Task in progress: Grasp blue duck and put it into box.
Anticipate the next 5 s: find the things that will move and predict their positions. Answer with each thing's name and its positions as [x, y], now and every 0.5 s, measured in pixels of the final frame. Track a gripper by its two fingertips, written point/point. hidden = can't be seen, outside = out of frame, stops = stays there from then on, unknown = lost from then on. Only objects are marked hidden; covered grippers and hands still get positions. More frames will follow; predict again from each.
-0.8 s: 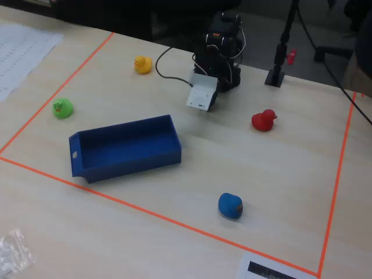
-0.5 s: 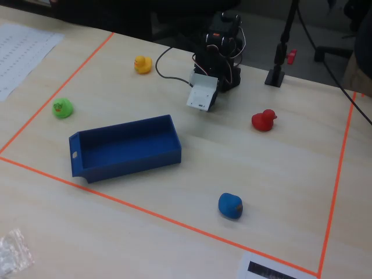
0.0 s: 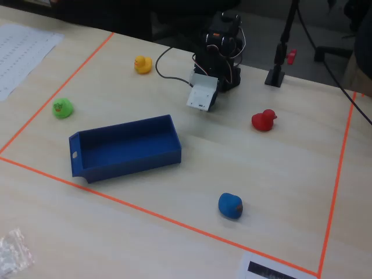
blue rubber duck: [231, 206] [231, 206] [231, 206] [231, 206] [231, 206] [231, 206] [232, 207] [228, 206] [221, 202] [155, 131] [115, 124]
gripper: [202, 111]/[203, 111] [202, 111]/[203, 111] [202, 111]/[203, 111] [203, 111]/[203, 111] [218, 127]/[229, 127] [227, 194]/[248, 194] [229, 210]/[255, 209] [221, 218]/[247, 219] [220, 218]/[233, 218] [144, 135]/[152, 138] [105, 121]/[109, 125]

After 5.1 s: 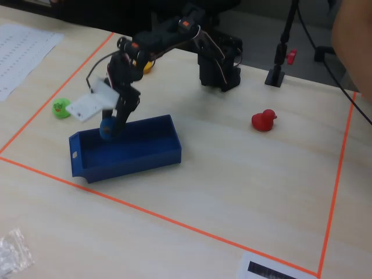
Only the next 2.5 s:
blue rubber duck: [110, 128] [116, 152] stops
gripper: [105, 133]/[108, 136] [106, 151]/[115, 158] [124, 107]/[132, 114] [196, 110]/[196, 110] [203, 111]/[203, 111] [202, 111]/[202, 111]

